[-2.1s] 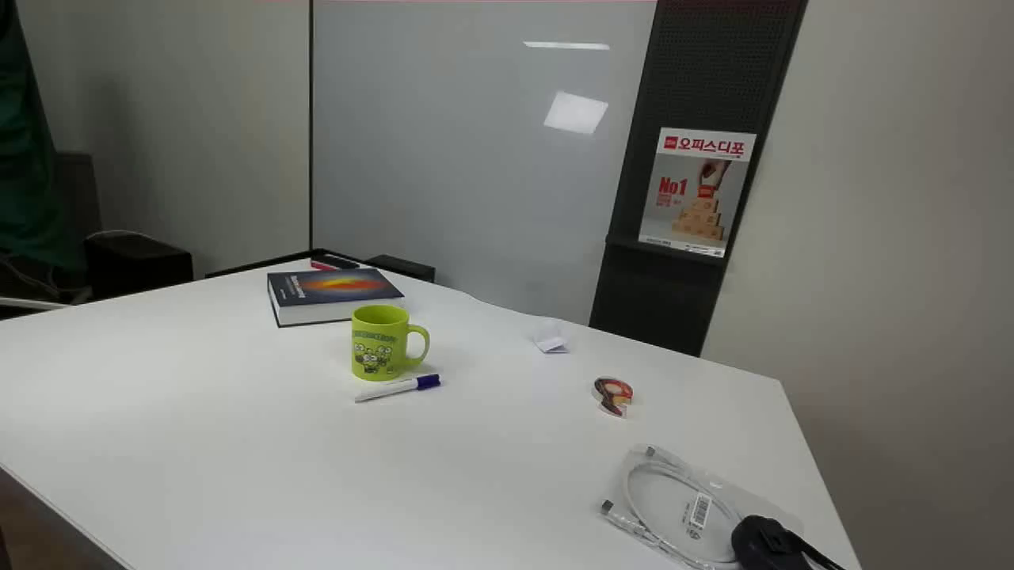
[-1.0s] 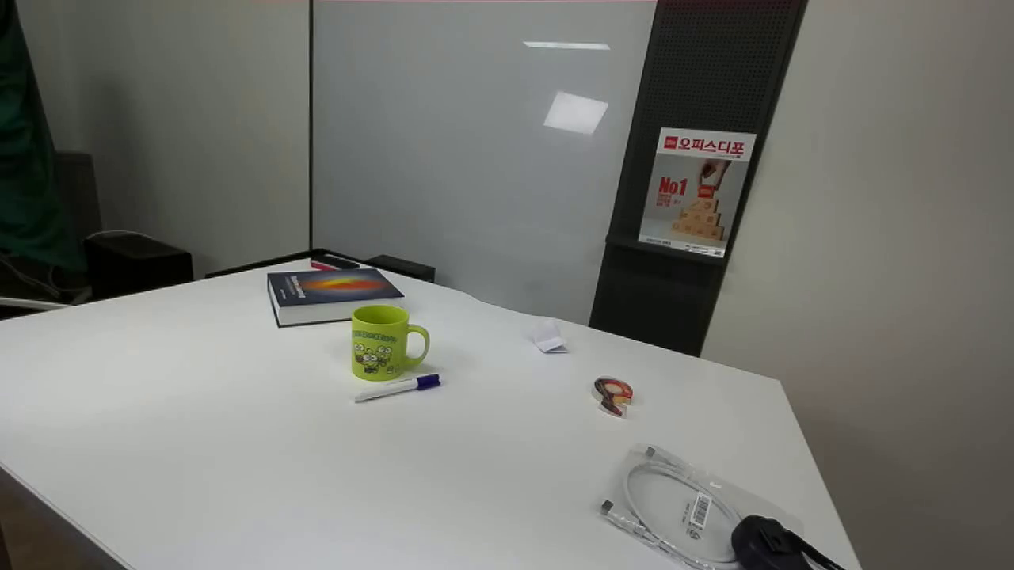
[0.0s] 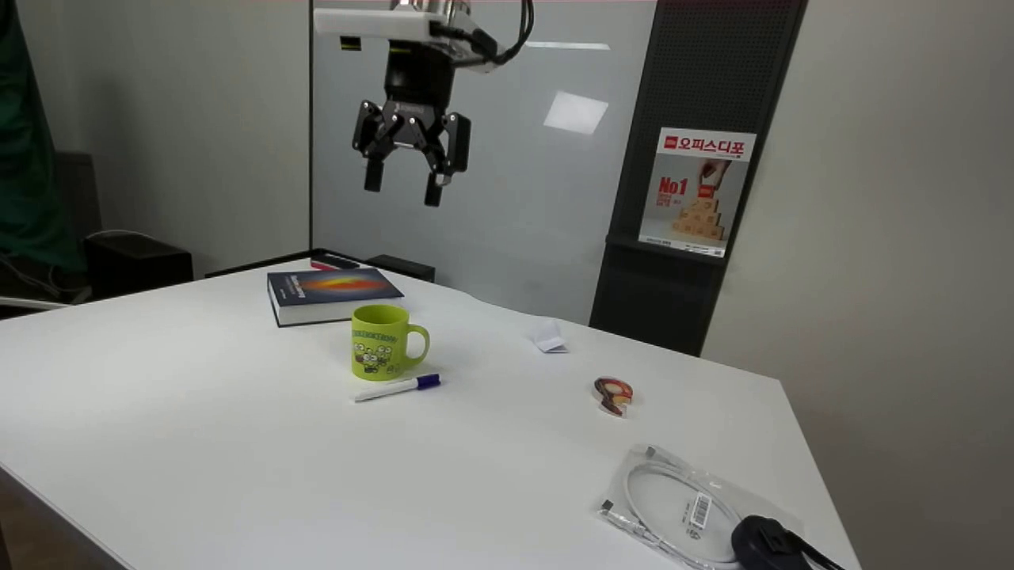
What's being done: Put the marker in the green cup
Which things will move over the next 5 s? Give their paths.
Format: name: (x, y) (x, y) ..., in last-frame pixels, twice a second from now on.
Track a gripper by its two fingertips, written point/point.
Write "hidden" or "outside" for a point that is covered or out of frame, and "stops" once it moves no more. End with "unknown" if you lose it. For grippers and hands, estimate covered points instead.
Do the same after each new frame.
black robot gripper: (372, 190)/(431, 204) (391, 214)/(434, 233) (409, 239)/(437, 261) (419, 261)/(436, 287) (414, 279)/(429, 307) (393, 305)/(416, 340) (392, 327)/(416, 364) (393, 348)/(417, 387) (395, 369)/(418, 410) stops

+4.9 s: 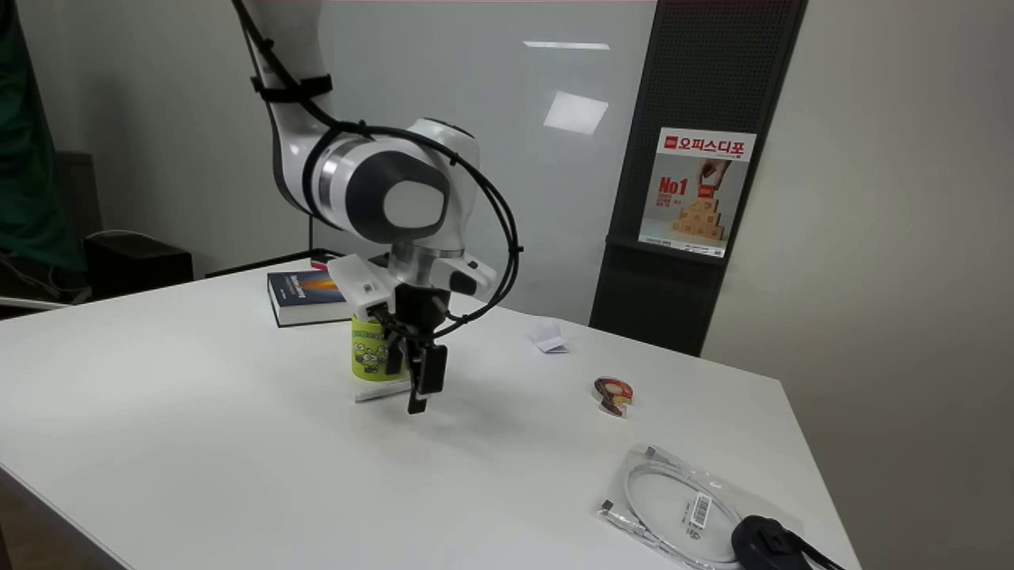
white marker with blue cap: (398, 388) (398, 388) (398, 388) (398, 388) (401, 353) (404, 316) (407, 279) (363, 240) (327, 239) (319, 238) (322, 249)
black robot gripper: (391, 374)/(415, 412) (391, 374)/(417, 410) (392, 379)/(412, 409) (393, 384)/(406, 407) (397, 350)/(408, 368) (402, 312)/(410, 327) (407, 274)/(412, 285) (365, 239)/(370, 247) (328, 237)/(333, 245) (318, 238)/(323, 246) (319, 249)/(325, 257)

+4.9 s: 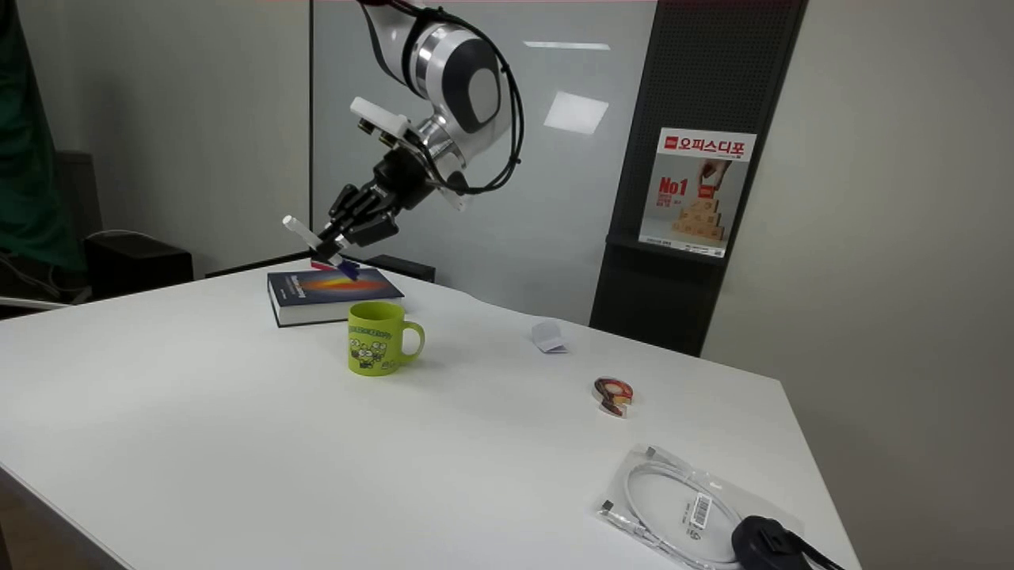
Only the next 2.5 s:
white marker with blue cap: (322, 247) (324, 263) (337, 285) (352, 288) (360, 288) (383, 324)
black robot gripper: (318, 247)/(325, 255) (324, 263)/(329, 271) (336, 283)/(341, 291) (351, 286)/(355, 295) (358, 285)/(363, 295) (363, 269)/(372, 299)

